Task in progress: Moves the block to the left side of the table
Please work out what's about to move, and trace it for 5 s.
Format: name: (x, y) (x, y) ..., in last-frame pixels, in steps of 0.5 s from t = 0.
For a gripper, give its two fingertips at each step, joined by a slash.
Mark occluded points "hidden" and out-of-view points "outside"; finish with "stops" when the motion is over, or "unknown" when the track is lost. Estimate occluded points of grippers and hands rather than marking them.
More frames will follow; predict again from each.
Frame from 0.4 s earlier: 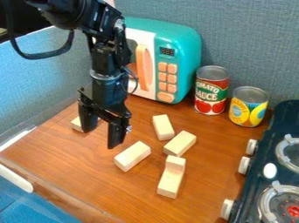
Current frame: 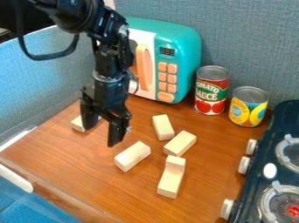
short wooden block: (132, 156) (132, 156) (132, 156) (132, 156) (131, 156) (126, 152) (119, 148) (108, 134) (93, 119) (93, 120) (94, 122)
black robot gripper: (90, 128)/(115, 144) (100, 123)/(124, 138) (110, 119)/(132, 131) (124, 128)/(145, 142) (128, 145)/(148, 161) (117, 149)/(137, 160) (114, 147)/(126, 155) (104, 132)/(116, 140) (89, 117)/(100, 123) (87, 120)/(99, 126) (88, 122)/(99, 127)

